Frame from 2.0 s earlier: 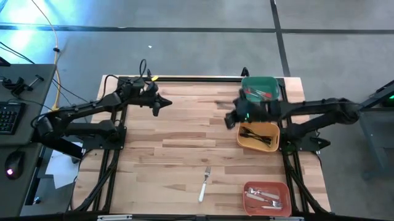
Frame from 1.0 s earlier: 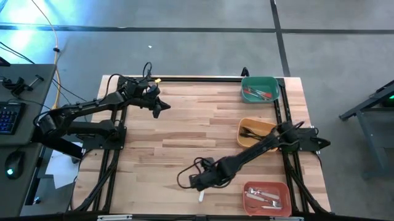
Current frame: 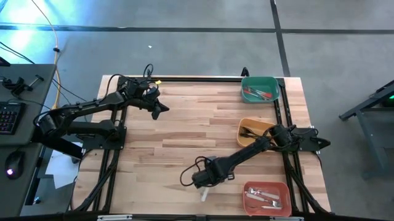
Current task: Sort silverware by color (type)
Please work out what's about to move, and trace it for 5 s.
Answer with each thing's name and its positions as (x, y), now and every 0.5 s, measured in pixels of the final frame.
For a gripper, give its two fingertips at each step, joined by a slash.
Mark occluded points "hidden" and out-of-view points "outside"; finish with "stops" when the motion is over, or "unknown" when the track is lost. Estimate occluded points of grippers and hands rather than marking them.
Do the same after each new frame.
white-handled fork: (209, 184) (216, 186) (217, 185) (217, 185) (226, 184) (234, 182) (242, 181) hidden hidden hidden (263, 196)
robot's right gripper: (209, 180)/(214, 180) (211, 182)/(213, 182) (215, 178)/(217, 178) (215, 179)/(217, 179) (215, 180)/(216, 180) (215, 185)/(215, 185) (235, 178)/(235, 178) (262, 191)/(262, 191) (263, 196)/(263, 196) (265, 199)/(264, 195) (273, 188)/(273, 188)

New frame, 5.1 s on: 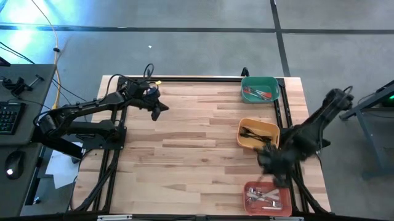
robot's left gripper: (168, 109)/(168, 109) (173, 100)/(173, 100) (163, 100)/(163, 100) (153, 106)/(153, 106) (148, 105)/(148, 105) (152, 108)/(152, 108) (153, 110)/(153, 110) (153, 107)/(153, 107) stops
robot's right gripper: (267, 178)/(266, 178) (224, 130)/(224, 130) (236, 114)/(236, 114) (252, 108)/(252, 108) (253, 105)/(253, 105) (253, 104)/(253, 104) (252, 105)/(252, 105) (250, 108)/(250, 108) stops

